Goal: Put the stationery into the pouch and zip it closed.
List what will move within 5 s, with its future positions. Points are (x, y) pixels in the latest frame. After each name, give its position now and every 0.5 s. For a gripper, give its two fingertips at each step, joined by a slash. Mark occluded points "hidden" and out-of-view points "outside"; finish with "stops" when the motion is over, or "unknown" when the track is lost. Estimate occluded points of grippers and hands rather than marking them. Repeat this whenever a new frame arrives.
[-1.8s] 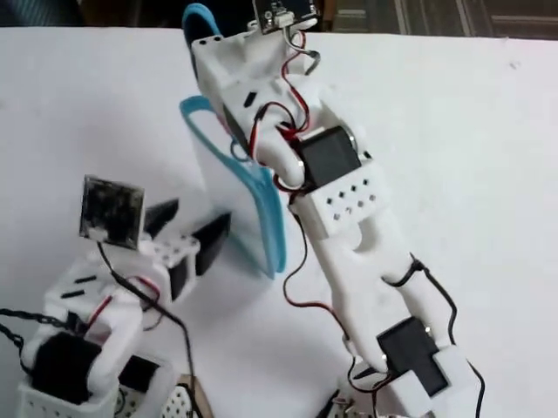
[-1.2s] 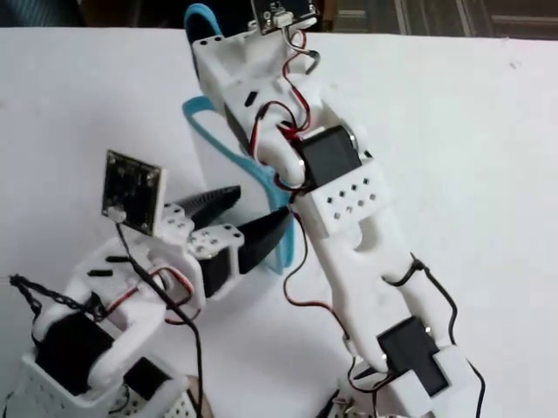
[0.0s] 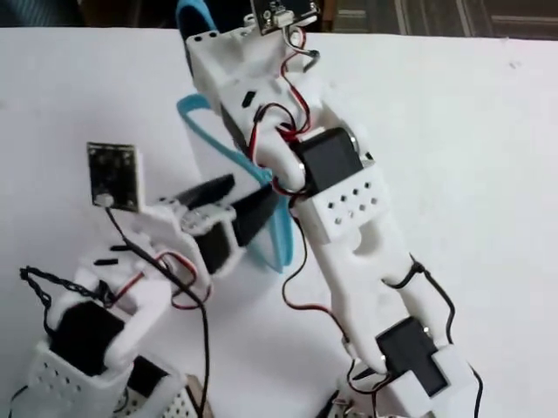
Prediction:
translucent pouch with blue trim: (238, 180) (226, 178) (212, 183) (201, 185) (198, 185) (198, 185) (239, 200) (258, 204) (256, 198) (254, 192) (265, 202)
left gripper: (233, 175)/(277, 184) (197, 159)/(241, 154) (179, 162)/(227, 166) (160, 154)/(210, 165) (143, 150)/(194, 164) (128, 154)/(181, 167) (111, 145)/(167, 155) (102, 161)/(161, 172) (99, 173)/(167, 191) (145, 165)/(205, 200) (152, 150)/(212, 181)
right gripper: (183, 9)/(194, 5) (185, 0)/(196, 0) (177, 0)/(189, 0) (171, 0)/(183, 0) (184, 0)/(196, 0) (208, 0)/(220, 0) (243, 0)/(256, 0) (228, 0)/(241, 0) (220, 0)/(233, 0) (235, 0)/(248, 0) (317, 9)/(331, 3)

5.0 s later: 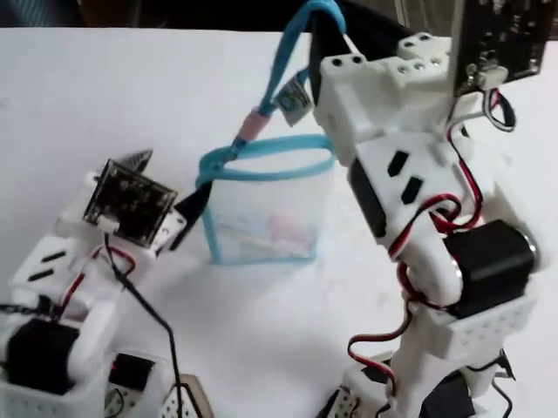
translucent pouch with blue trim: (265, 202) (265, 205) (267, 203) (279, 209) (270, 219) (265, 227) (264, 228) (263, 228) (257, 223) (232, 234) (228, 225)
left gripper: (152, 150)/(212, 181) (163, 180)/(216, 219) (181, 174)/(225, 206) (199, 202)/(228, 223) (202, 223)/(221, 239) (207, 237)/(227, 253) (207, 232)/(238, 249) (206, 222)/(250, 241) (213, 214)/(236, 225) (194, 229)/(206, 237) (188, 231)/(199, 238)
right gripper: (317, 9)/(331, 3) (323, 12)/(337, 4) (335, 32)/(349, 25) (361, 36)/(375, 30) (381, 37)/(395, 30) (379, 39)/(394, 33) (378, 40)/(393, 33) (378, 40)/(392, 33) (378, 39)/(393, 33) (375, 8)/(389, 7) (400, 0)/(412, 0)

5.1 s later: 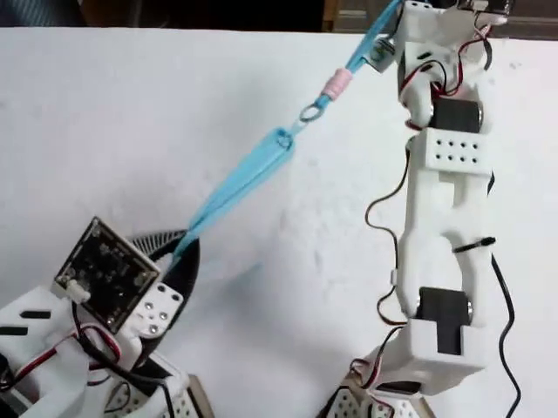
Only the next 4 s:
translucent pouch with blue trim: (228, 222) (194, 189) (179, 171) (197, 175) (214, 179) (266, 228) (298, 258) stops
left gripper: (187, 231)/(199, 238) (159, 183)/(171, 189) (161, 152)/(172, 157) (207, 145)/(216, 151) (253, 138)/(261, 145) (197, 160)/(226, 175) (157, 192)/(185, 205) (150, 227)/(158, 231) (155, 240)/(163, 244)
right gripper: (406, 0)/(418, 0) (352, 47)/(364, 44) (329, 94)/(356, 86) (350, 142)/(416, 128) (371, 190)/(477, 170) (394, 204)/(443, 194) (399, 232)/(411, 228) (383, 266)/(393, 261) (381, 274)/(391, 269)

